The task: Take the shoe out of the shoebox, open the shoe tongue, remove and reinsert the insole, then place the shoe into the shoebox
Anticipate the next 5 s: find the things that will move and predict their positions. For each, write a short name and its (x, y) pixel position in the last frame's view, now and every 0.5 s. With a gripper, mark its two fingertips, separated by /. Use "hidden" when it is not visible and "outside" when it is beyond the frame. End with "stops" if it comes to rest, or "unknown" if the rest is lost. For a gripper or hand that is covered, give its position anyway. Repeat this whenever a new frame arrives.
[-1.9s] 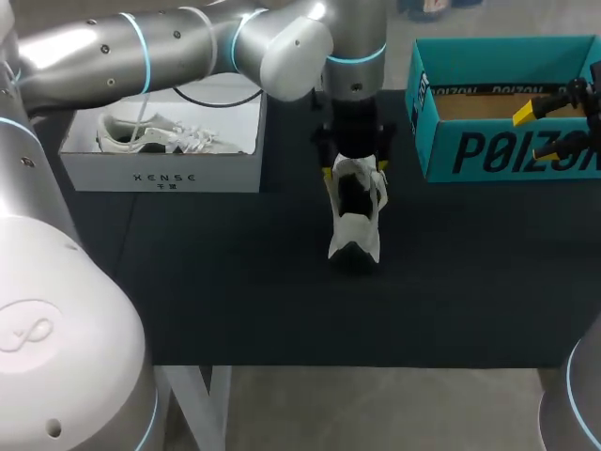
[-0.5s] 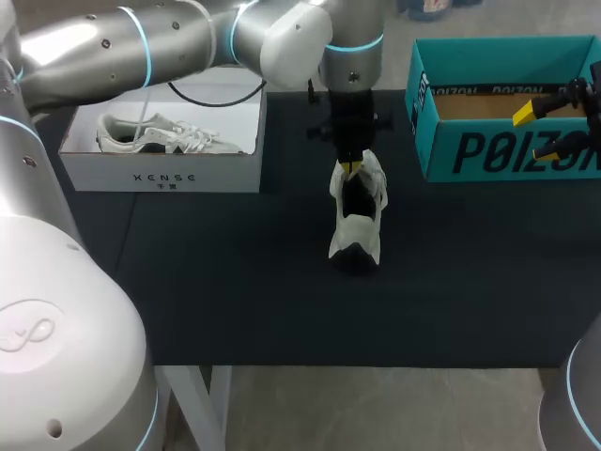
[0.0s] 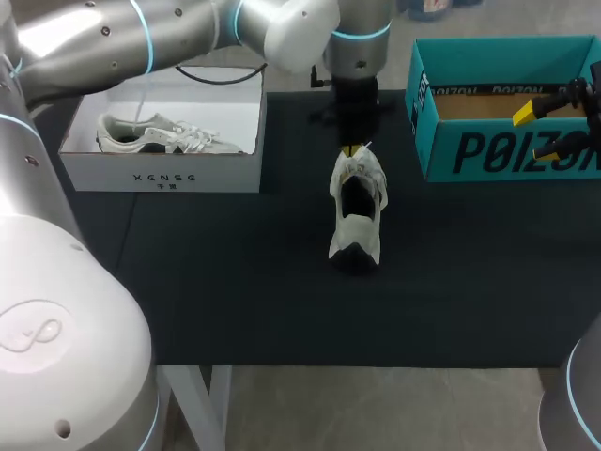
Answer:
white sneaker with black logo: (357, 209) (357, 209) (357, 209) (357, 209) (357, 209) (357, 209) (357, 209) (357, 209) (357, 209) (359, 204) (366, 194)
robot's left gripper: (349, 154)/(349, 154) (354, 176)/(354, 176) (358, 157)/(358, 157) (350, 158)/(350, 158) (344, 170)/(344, 170) (357, 177)/(357, 177) (359, 190)/(363, 200) (360, 210)/(358, 234) (361, 224)/(356, 250) (358, 249)/(355, 264) (346, 245)/(343, 250)

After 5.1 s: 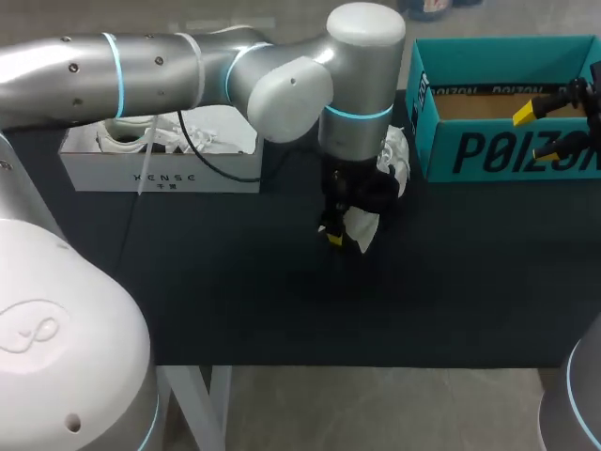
white sneaker with black logo: (367, 192) (372, 170) (347, 156) (323, 148) (302, 142) (246, 95) (242, 86) (223, 83) (189, 79) (166, 64) (167, 75)
robot's left gripper: (340, 237)/(336, 242) (337, 219)/(333, 224) (292, 192)/(285, 195) (255, 178)/(246, 180) (223, 158)/(215, 158) (172, 111)/(164, 111) (170, 101)/(162, 101) (162, 98)/(153, 98) (114, 82)/(106, 81) (93, 60)/(85, 59) (96, 69)/(88, 67)

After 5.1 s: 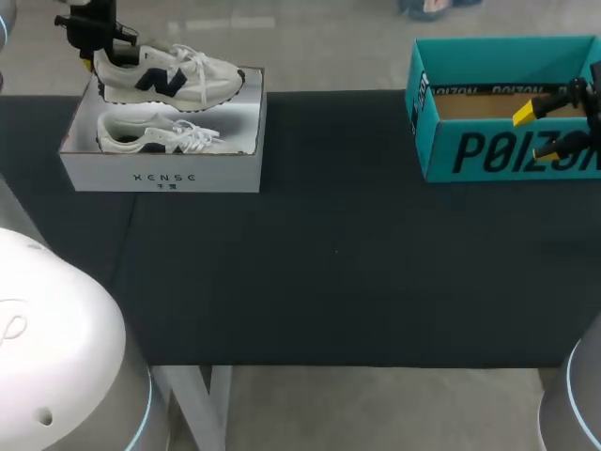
white sneaker with black logo: (168, 79) (175, 97) (182, 111) stops
white sneaker with black logo: (167, 145) (167, 145) (167, 145) (167, 145) (167, 145) (167, 145) (167, 145) (167, 145) (167, 145) (167, 134) (167, 122)
robot's left gripper: (101, 72)/(93, 70) (113, 87)/(107, 85) (124, 105)/(114, 102) (142, 105)/(107, 98) (138, 85)/(101, 81) (137, 107)/(98, 100) (123, 129)/(82, 124) (126, 132)/(84, 130) (131, 139)/(91, 137) (121, 144)/(101, 143) (110, 141)/(104, 141)

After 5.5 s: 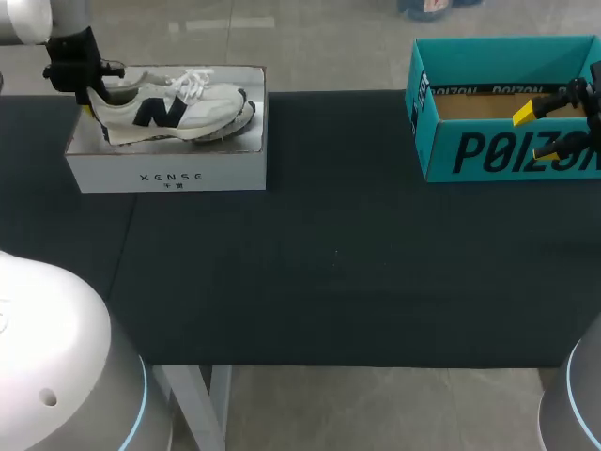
white sneaker with black logo: (167, 109) (193, 74) (243, 85) (293, 126) (310, 176) (327, 225) (334, 246) stops
robot's left gripper: (102, 116)/(96, 116) (121, 81)/(115, 81) (162, 80)/(156, 79) (214, 120)/(207, 119) (242, 175)/(236, 173) (251, 219)/(244, 217) (263, 236)/(253, 233) (281, 219)/(237, 211) (285, 205)/(239, 200) (238, 166)/(193, 172) (228, 170)/(192, 193)

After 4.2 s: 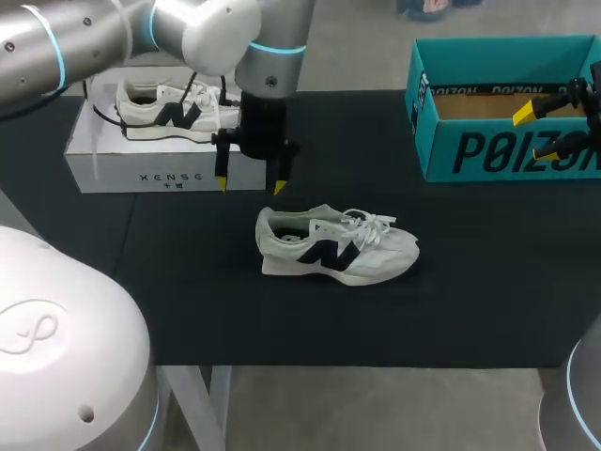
robot's left gripper: (271, 192)/(225, 190) (231, 168)/(188, 180) (224, 167)/(196, 194) (230, 163)/(224, 195) (214, 189)/(224, 217) (215, 205)/(232, 228) (218, 200)/(227, 231) (221, 194)/(230, 226) (221, 194)/(230, 226) (228, 202)/(230, 235) (246, 207)/(243, 240)

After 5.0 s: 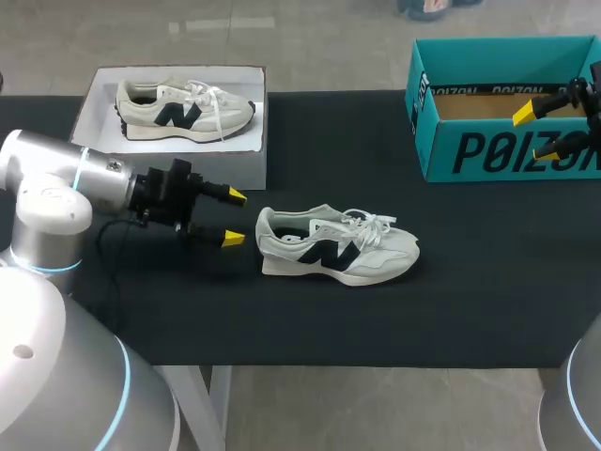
robot's left gripper: (246, 207)/(243, 240) (269, 228)/(265, 263) (280, 233)/(278, 268) (283, 232)/(282, 265) stops
robot's right gripper: (513, 124)/(532, 154) (513, 124)/(532, 154) (513, 124)/(532, 154) (513, 124)/(532, 154) (513, 124)/(532, 154) (483, 125)/(510, 151) (430, 142)/(470, 164) (390, 168)/(437, 181) (337, 197)/(388, 197) (309, 210)/(358, 206) (307, 225)/(352, 217)

